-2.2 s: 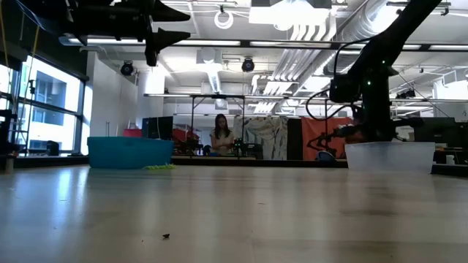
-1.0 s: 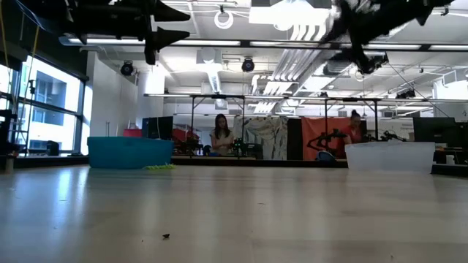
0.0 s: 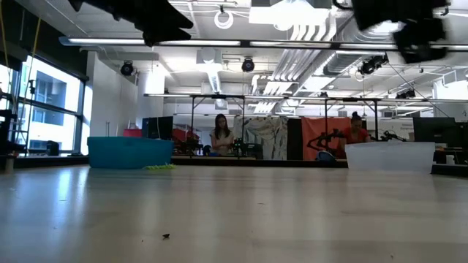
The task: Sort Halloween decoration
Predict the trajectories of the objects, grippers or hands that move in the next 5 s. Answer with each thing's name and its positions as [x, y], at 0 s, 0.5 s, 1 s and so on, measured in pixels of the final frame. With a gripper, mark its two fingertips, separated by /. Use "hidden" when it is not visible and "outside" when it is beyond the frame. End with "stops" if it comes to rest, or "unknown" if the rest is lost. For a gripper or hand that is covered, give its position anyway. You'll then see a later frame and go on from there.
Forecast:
purple toy spider: hidden hidden hidden [464, 186] [307, 178] [264, 175] [263, 175] [263, 175] [263, 175] [262, 176] [263, 154]
robot's left gripper: [191, 38]/[193, 28] [189, 43]/[192, 33] [187, 46]/[192, 36] [187, 46]/[192, 37] [189, 52]/[195, 41] [212, 84]/[216, 75] [230, 139]/[228, 134] [209, 85]/[211, 74] [188, 42]/[194, 31] [187, 52]/[194, 44] [184, 55]/[190, 48]
robot's right gripper: [389, 23]/[396, 50] outside outside outside [286, 159]/[286, 159] [273, 100]/[273, 100] [295, 89]/[295, 89] [266, 132]/[262, 135] [272, 171]/[261, 167] [271, 184]/[265, 182] [264, 167]/[264, 167]

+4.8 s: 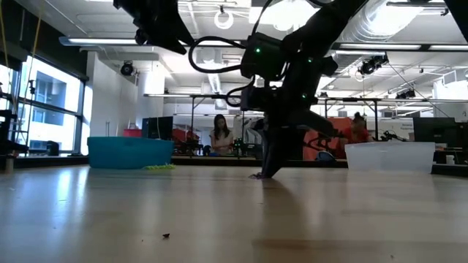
purple toy spider: [260, 176] [268, 121] [284, 31] [295, 28] [339, 101] hidden hidden hidden hidden hidden hidden
robot's left gripper: [186, 52]/[193, 45] [181, 54]/[187, 49] [220, 32]/[223, 19] [246, 36]/[250, 20] [228, 33]/[231, 17] [221, 37]/[226, 24] [221, 38]/[226, 25] [221, 38]/[226, 25] [216, 20]/[219, 5] [214, 18]/[217, 3] [209, 31]/[213, 17]
robot's right gripper: [267, 181]/[266, 181] [274, 125]/[274, 125] [288, 40]/[288, 40] [288, 18]/[288, 18] [360, 116]/[360, 116] [388, 157]/[388, 157] [385, 164]/[385, 164] [376, 146]/[388, 144] [316, 31]/[319, 45] outside/[375, 2] outside

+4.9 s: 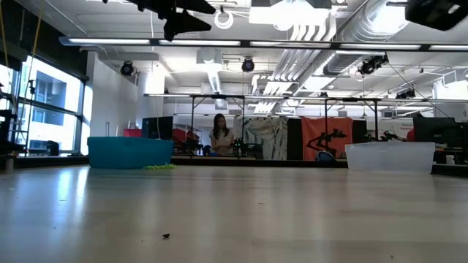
black toy spider: hidden hidden hidden hidden [361, 104] [302, 62] [253, 27] [291, 73] [354, 124] hidden hidden
robot's left gripper: [211, 27]/[214, 13] [209, 33]/[212, 20] [208, 35]/[212, 22] [203, 44]/[206, 33] [203, 40]/[204, 27] [212, 35]/[212, 16] [216, 19]/[217, 2] [216, 21]/[217, 5] stops
robot's right gripper: outside outside outside outside [391, 103]/[391, 103] [288, 61]/[288, 61] [247, 6]/[247, 6] [264, 51]/[264, 51] [373, 119]/[373, 119] [376, 149]/[376, 149] [375, 154]/[375, 154]

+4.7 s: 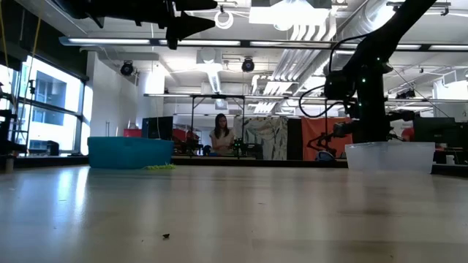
small black toy bug: hidden hidden hidden hidden hidden hidden hidden hidden [292, 38] [251, 50] [237, 56]
robot's left gripper: [216, 23]/[217, 6] [216, 23]/[217, 6] [202, 13]/outside [193, 27]/[195, 11] [192, 29]/[195, 13] [190, 36]/[194, 23] [189, 37]/[193, 24] [188, 31]/[191, 18] [198, 27]/[201, 12] [234, 39]/[236, 27] [239, 50]/[239, 38]
robot's right gripper: [375, 154]/[375, 154] [372, 155]/[378, 154] [337, 104]/[348, 108] [302, 37]/[306, 49] [418, 26]/[421, 54] outside outside outside [286, 33]/[286, 33] [241, 54]/[241, 54] [238, 58]/[238, 58]

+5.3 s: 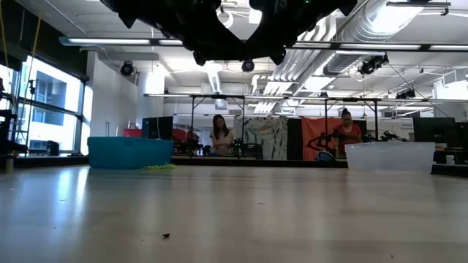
robot's left gripper: [244, 57]/[244, 49] [243, 50]/[243, 46] [243, 50]/[243, 50] [237, 57]/[237, 57] [172, 85]/[173, 85] [135, 135]/[135, 135] [132, 145]/[133, 144] [147, 107]/[156, 102] [176, 41]/[180, 26] [189, 44]/[194, 29] [190, 44]/[195, 29]
robot's right gripper: [239, 58]/[239, 58] [242, 63]/[242, 63] [239, 60]/[239, 60] [251, 67]/[252, 74] [289, 78]/[292, 83] [280, 75]/[286, 81] [279, 75]/[287, 81] [281, 69]/[287, 79] [415, 76]/[419, 99] outside outside

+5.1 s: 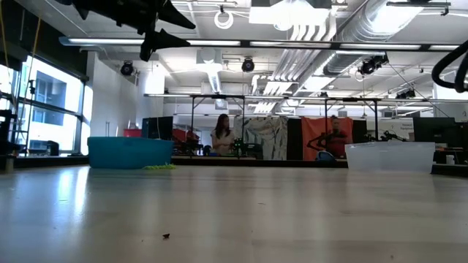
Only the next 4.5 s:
robot's left gripper: [190, 44]/[195, 29] [190, 44]/[195, 30] [190, 44]/[195, 30] [197, 21]/[199, 6] [229, 5]/outside [235, 17]/[236, 3] [236, 15]/[236, 11] [241, 20]/[241, 16] stops
robot's right gripper: outside outside outside [391, 71]/[392, 71] outside [242, 18]/[242, 18] [241, 21]/[241, 21] stops

